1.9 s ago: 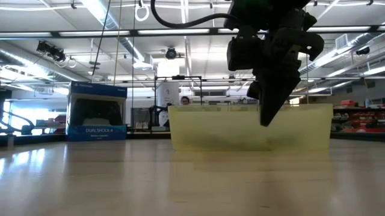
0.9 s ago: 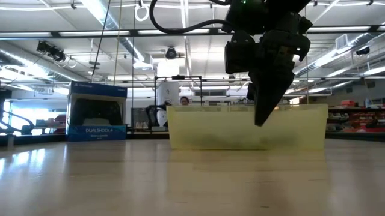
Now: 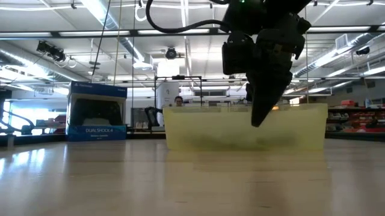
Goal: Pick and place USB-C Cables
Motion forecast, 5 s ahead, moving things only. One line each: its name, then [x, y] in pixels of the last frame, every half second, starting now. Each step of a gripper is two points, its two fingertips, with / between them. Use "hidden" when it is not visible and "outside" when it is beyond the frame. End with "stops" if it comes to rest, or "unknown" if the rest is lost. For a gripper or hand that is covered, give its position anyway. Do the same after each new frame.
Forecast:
translucent yellow plastic bin: [245, 127] [232, 128] [226, 128] [220, 128] [217, 128] stops
robot's right gripper: [258, 123]/[258, 123] [244, 125]/[244, 125] [231, 124]/[231, 124] [230, 123]/[230, 123] [228, 122]/[228, 122] [228, 121]/[227, 122] [230, 111]/[228, 116] [236, 54]/[233, 64] outside outside [313, 1]/[313, 1]

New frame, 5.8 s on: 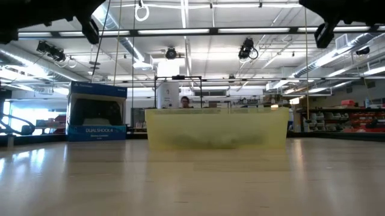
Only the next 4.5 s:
robot's left gripper: outside [118, 17]/[118, 17] [114, 34]/[114, 34] [117, 45]/[116, 44] [117, 50]/[116, 49] [117, 50]/[116, 49] [117, 50]/[116, 49] [117, 50]/[116, 49] [113, 47]/[112, 46] [112, 46]/[111, 45]
robot's right gripper: [299, 1]/[299, 1] [303, 21]/[303, 21] [307, 19]/[307, 19] [305, 29]/[305, 30] [305, 42]/[305, 42] [305, 52]/[305, 52] stops

